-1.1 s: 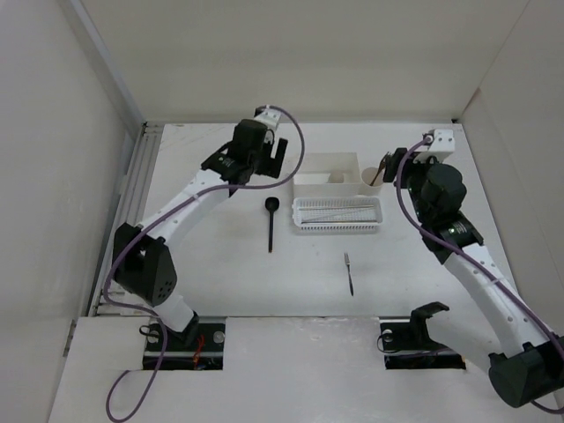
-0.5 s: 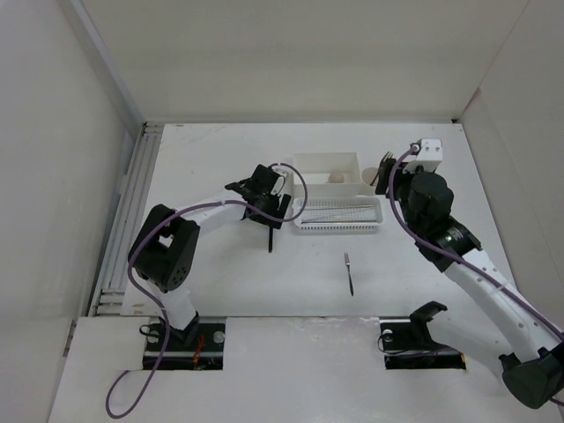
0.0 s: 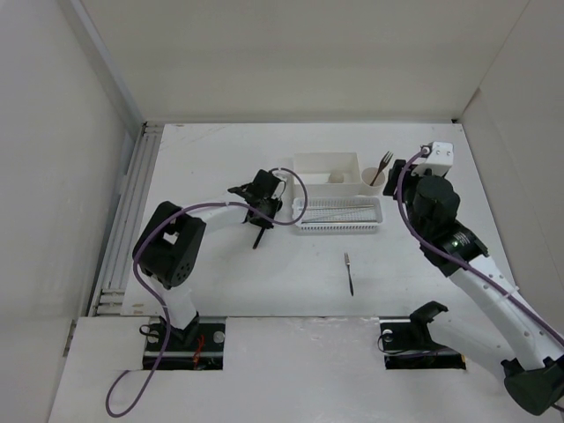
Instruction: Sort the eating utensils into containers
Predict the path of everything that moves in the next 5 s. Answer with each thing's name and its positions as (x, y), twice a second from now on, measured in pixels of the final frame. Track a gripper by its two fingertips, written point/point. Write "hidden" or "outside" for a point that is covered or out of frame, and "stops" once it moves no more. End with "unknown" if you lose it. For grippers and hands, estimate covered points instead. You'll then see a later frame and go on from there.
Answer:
black spoon: (266, 224) (258, 188) hidden hidden hidden (327, 178) stops
robot's left gripper: (266, 223)/(269, 224) (257, 187)/(260, 188) (316, 148)/(318, 151) (332, 149)/(335, 157) (305, 133)/(322, 153) (215, 168)/(239, 175) (211, 175)/(237, 179) (209, 179)/(235, 183) (204, 178)/(230, 182) (193, 172)/(218, 174) (195, 170)/(220, 172)
robot's right gripper: (391, 168)/(415, 171) (386, 161)/(410, 163) (394, 147)/(417, 147) (400, 143)/(426, 141) (382, 154)/(416, 150) (346, 251)/(358, 251) (342, 270)/(355, 271) (343, 266)/(343, 266) (342, 193)/(342, 193) (386, 149)/(386, 149) (385, 145)/(385, 145)

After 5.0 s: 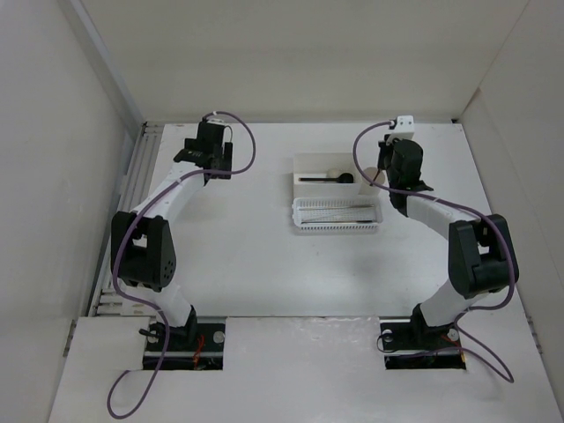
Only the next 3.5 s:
robot's left gripper: (195, 170)/(220, 172) (194, 164)/(219, 166) (196, 165)/(220, 166) (196, 163)/(220, 165) (194, 163)/(218, 164) (164, 178)/(188, 176) (167, 182)/(192, 179) (168, 183)/(193, 180)
robot's right gripper: (385, 146)/(385, 146) (383, 153)/(383, 153) (380, 154)/(380, 154) (374, 160)/(383, 157) (405, 132)/(437, 135) (511, 165)/(535, 190) (503, 170)/(522, 198) (504, 172)/(523, 201)

